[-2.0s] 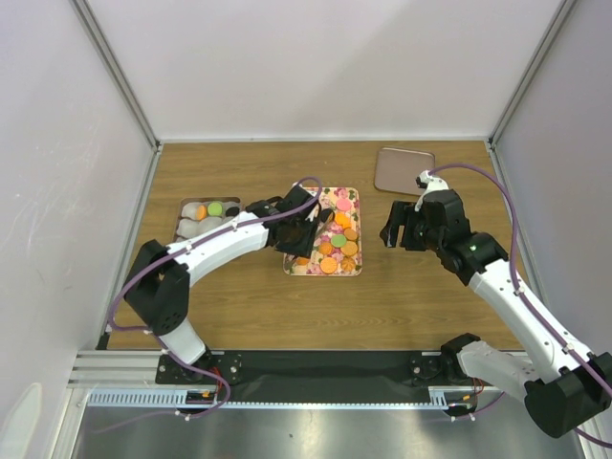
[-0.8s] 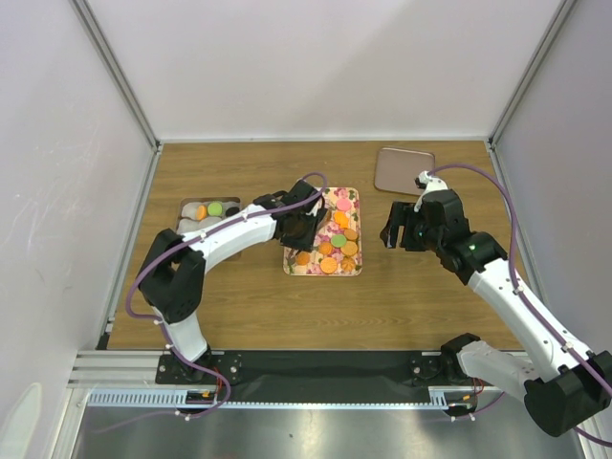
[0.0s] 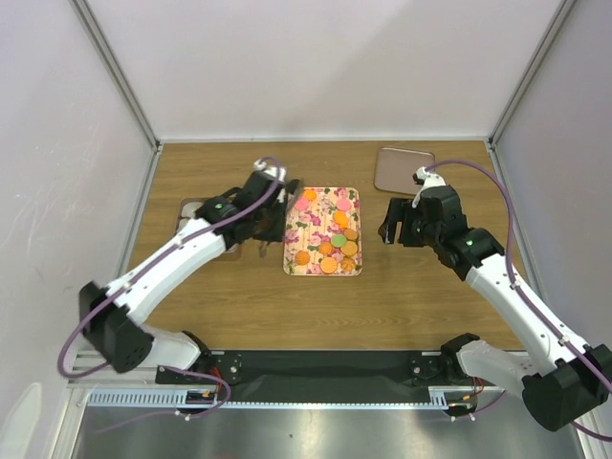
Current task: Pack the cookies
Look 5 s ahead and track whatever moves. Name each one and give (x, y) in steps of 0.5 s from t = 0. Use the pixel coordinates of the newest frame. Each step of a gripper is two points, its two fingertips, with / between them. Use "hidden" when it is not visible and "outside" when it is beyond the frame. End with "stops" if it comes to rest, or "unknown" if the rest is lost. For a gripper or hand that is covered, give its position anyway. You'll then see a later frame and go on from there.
black cookie: (295, 186) hidden hidden hidden hidden hidden hidden (190, 230) stops
metal tongs: (280, 223) (207, 247) (194, 250) (192, 248) (192, 248) (217, 237) (261, 242) (296, 269) (290, 279) (286, 286) (285, 289)
robot's left gripper: (271, 231)/(282, 233) (201, 263)/(213, 259) (190, 265)/(201, 261) (189, 262)/(200, 258) (188, 263)/(201, 257) (188, 259)/(201, 253) (263, 251)/(277, 253) (295, 277)/(309, 283) (278, 288)/(293, 293) (275, 293)/(291, 298) (277, 294)/(290, 298)
robot's right gripper: (381, 230)/(406, 231) (372, 225)/(397, 225) (371, 225)/(395, 225) (372, 225)/(396, 226) (372, 225)/(396, 226) (373, 225)/(396, 226) (376, 227)/(400, 228) (381, 228)/(406, 230) stops

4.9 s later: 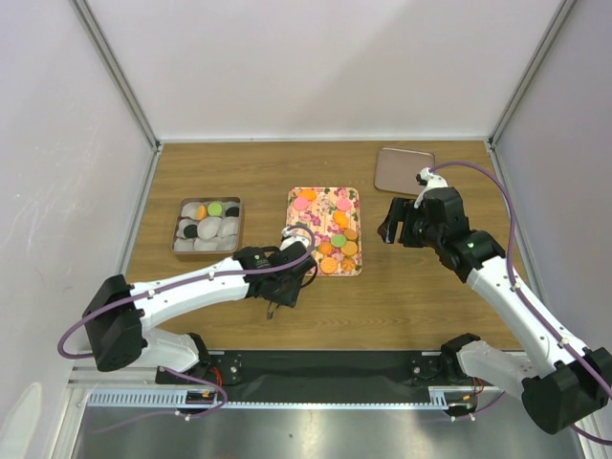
metal tongs: (285, 289) (285, 288) (276, 268) (245, 249) (208, 243) (208, 245) (209, 245) (269, 253) (302, 264) (309, 274) (310, 276)
robot's left gripper: (276, 294)/(290, 299) (278, 294)/(288, 297) (275, 278)/(286, 281) (234, 251)/(245, 250) (206, 253)/(217, 251) (204, 256)/(216, 253) (203, 256)/(216, 253) (249, 243)/(263, 245) (296, 277)/(310, 282) (298, 281)/(313, 287) (298, 282)/(311, 288)

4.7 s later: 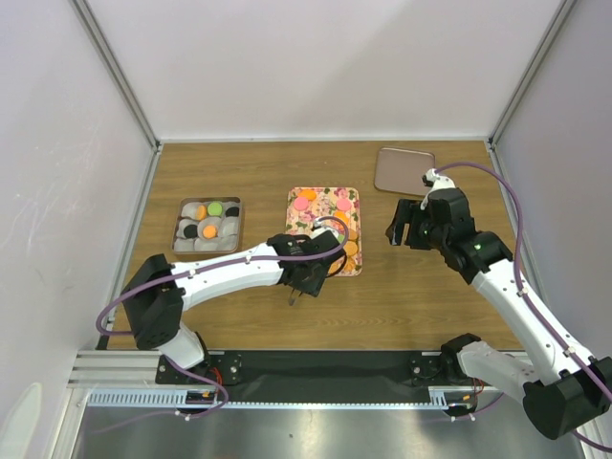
metal tongs: (310, 276) (309, 276) (306, 272) (280, 257) (230, 246) (222, 250) (221, 248) (233, 249) (291, 257) (312, 267) (315, 265)
robot's left gripper: (298, 282)/(312, 288) (300, 283)/(310, 288) (299, 279)/(308, 283) (283, 263)/(293, 266) (220, 257)/(231, 256) (218, 262)/(229, 260) (216, 260)/(228, 258) (215, 257)/(228, 255) (281, 265)/(295, 269) (305, 275)/(319, 280) (304, 273)/(319, 278)

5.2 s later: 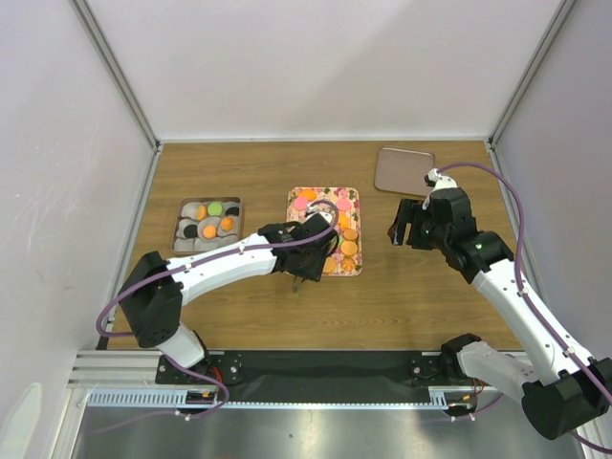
green cookie: (336, 239) (336, 239) hidden hidden hidden hidden hidden hidden (238, 207) hidden hidden
metal tongs: (313, 263) (313, 263) (314, 267) (313, 268) (312, 267) (312, 264) (312, 261) (297, 250) (227, 249) (194, 260) (189, 265)
robot's left gripper: (301, 270)/(316, 274) (302, 270)/(316, 275) (304, 274)/(318, 279) (301, 273)/(316, 278) (301, 273)/(315, 278) (303, 273)/(317, 278) (304, 273)/(314, 277) (288, 257)/(299, 260) (218, 262)/(229, 260) (192, 275)/(203, 271) (189, 280)/(199, 275)
robot's right gripper: (390, 231)/(416, 233) (391, 231)/(417, 233) (391, 231)/(417, 233) (392, 230)/(418, 233) (392, 230)/(418, 233) (392, 230)/(418, 233) (392, 230)/(418, 233) (387, 231)/(412, 232) (365, 234)/(388, 234) (351, 238)/(374, 235) (354, 239)/(377, 238)

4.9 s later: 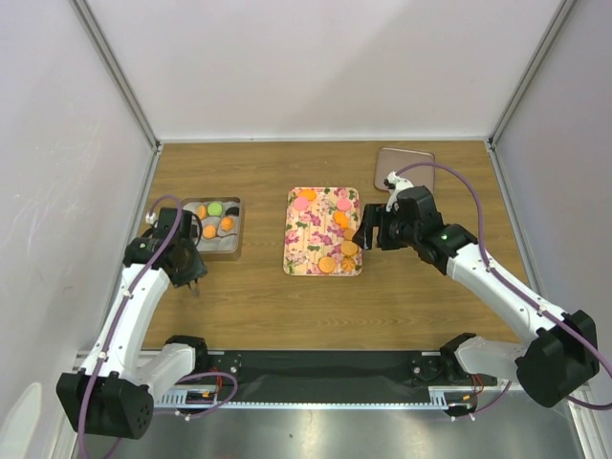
metal tongs: (189, 265) (189, 268) (189, 268) (189, 268) (193, 257) (257, 243) (314, 239) (334, 244) (334, 252) (332, 272) (334, 272)
robot's left gripper: (189, 280)/(199, 275) (187, 282)/(198, 276) (187, 281)/(200, 274) (186, 281)/(200, 274) (189, 271)/(204, 265) (245, 256)/(261, 256) (310, 246)/(325, 249) (321, 253)/(337, 257) (323, 257)/(339, 262) (322, 278)/(337, 284) (322, 281)/(337, 286)
robot's right gripper: (354, 239)/(377, 237) (354, 240)/(376, 238) (354, 239)/(377, 238) (355, 241)/(377, 239) (355, 239)/(378, 238) (362, 239)/(386, 239) (382, 235)/(408, 237) (388, 237)/(414, 239) stops

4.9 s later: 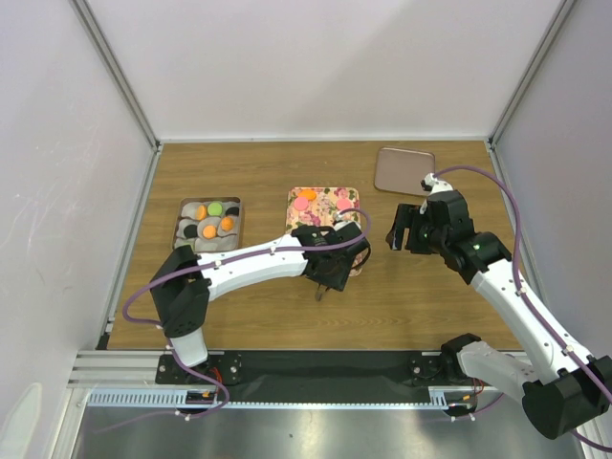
metal tongs: (334, 273) (334, 272) (333, 271) (331, 267) (298, 264) (253, 262) (213, 262) (206, 264) stops
robot's left gripper: (323, 280)/(338, 286) (320, 281)/(335, 287) (322, 280)/(335, 286) (321, 277)/(333, 283) (307, 269)/(318, 273) (253, 267)/(265, 268) (209, 277)/(221, 274) (203, 279)/(215, 276) stops
robot's right gripper: (388, 238)/(414, 239) (387, 240)/(412, 242) (386, 240)/(412, 241) (385, 239)/(410, 241) (384, 239)/(409, 240) (378, 237)/(402, 238) (363, 239)/(387, 239) stops

